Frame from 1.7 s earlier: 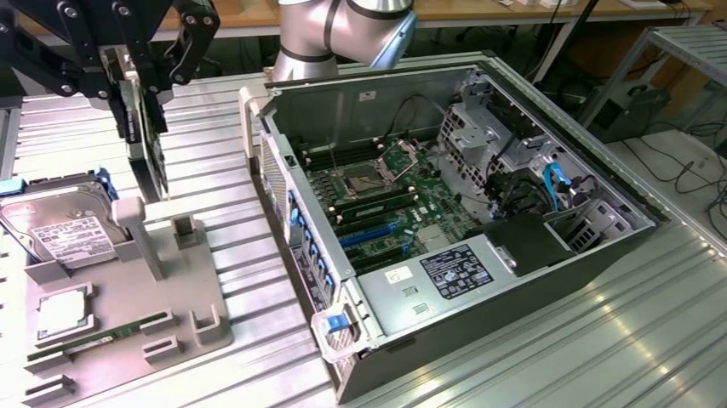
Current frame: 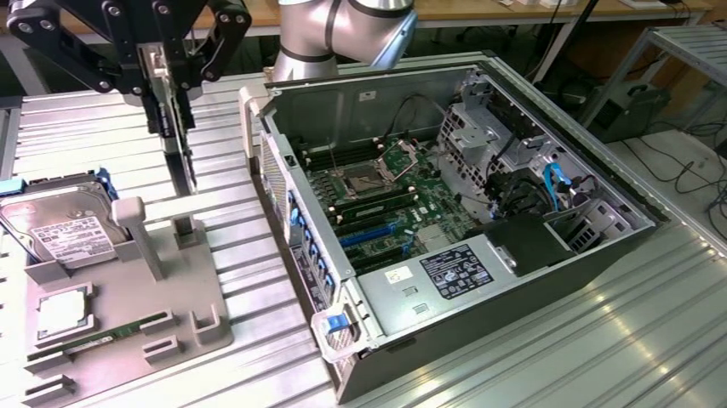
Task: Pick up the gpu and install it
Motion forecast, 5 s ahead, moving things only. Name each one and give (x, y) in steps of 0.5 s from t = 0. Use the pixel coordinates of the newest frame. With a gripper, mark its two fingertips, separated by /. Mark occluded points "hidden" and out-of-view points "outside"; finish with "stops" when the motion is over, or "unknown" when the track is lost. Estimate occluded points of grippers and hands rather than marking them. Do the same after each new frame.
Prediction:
graphics card with black fan: (171, 125) (180, 123) (188, 121) (197, 120) (204, 118) (211, 117) (217, 116) (225, 115) (232, 114) (237, 113) (244, 112)
gripper: (186, 122)/(162, 125) (194, 121)/(170, 124) (201, 120)/(178, 123) (209, 119)/(186, 122) (214, 118)/(192, 121) (220, 117)/(198, 120) (226, 116)/(203, 119) (233, 115)/(212, 118) (239, 114)/(218, 117) (244, 114)/(223, 117) (249, 113)/(228, 116)

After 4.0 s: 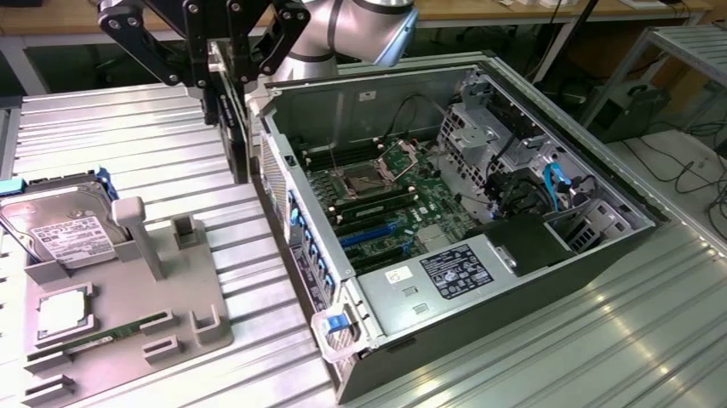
graphics card with black fan: (232, 114) (237, 113) (244, 112) (252, 111) (260, 110) (270, 109) (280, 108) (287, 107) (294, 107) (299, 105) (306, 105)
gripper: (239, 114)/(218, 117) (244, 114)/(223, 117) (249, 113)/(228, 116) (256, 112)/(235, 115) (264, 111)/(244, 114) (273, 109)/(253, 112) (283, 108)/(264, 111) (289, 107)/(270, 110) (295, 106)/(276, 109) (299, 106)/(280, 108) (305, 105)/(287, 107)

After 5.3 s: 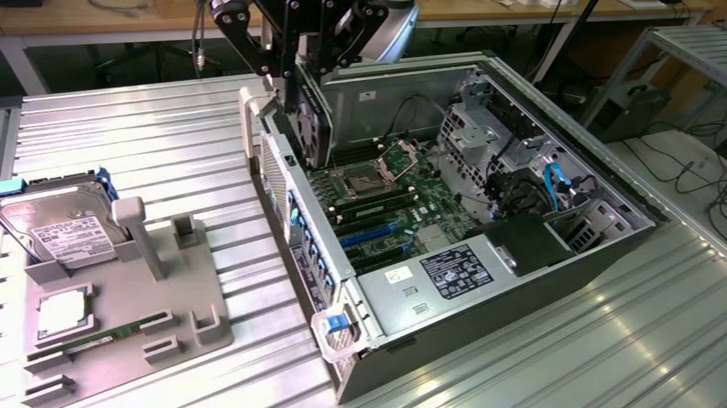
graphics card with black fan: (310, 104) (317, 103) (324, 102) (332, 101) (339, 99) (346, 98) (353, 96) (361, 95) (368, 94) (375, 92) (384, 91)
gripper: (310, 104)/(291, 107) (317, 103)/(299, 106) (323, 102)/(305, 105) (330, 101)/(313, 104) (337, 100)/(320, 103) (344, 99)/(327, 102) (351, 98)/(334, 101) (358, 97)/(341, 100) (364, 96)/(348, 99) (372, 95)/(356, 98) (383, 94)/(367, 96)

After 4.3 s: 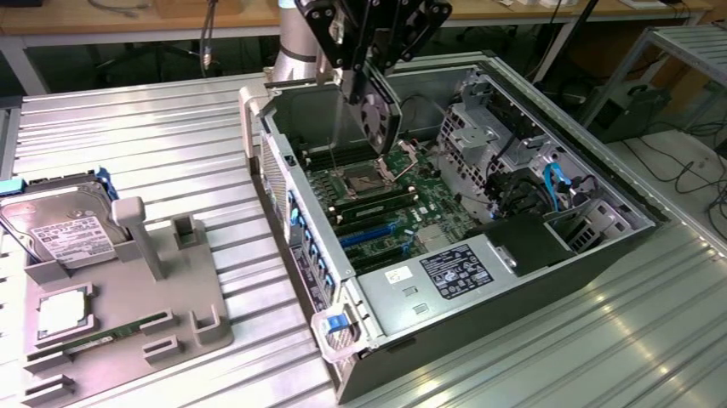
graphics card with black fan: (371, 93) (380, 91) (389, 90) (398, 88) (407, 87) (416, 86) (426, 84) (436, 82) (448, 80) (458, 79) (466, 77)
gripper: (369, 96)/(353, 98) (376, 95)/(360, 97) (388, 93)/(373, 95) (395, 92)/(380, 94) (404, 91)/(389, 93) (415, 89)/(401, 91) (424, 88)/(410, 90) (436, 87)/(422, 89) (447, 85)/(434, 87) (457, 84)/(444, 86) (467, 82)/(454, 84)

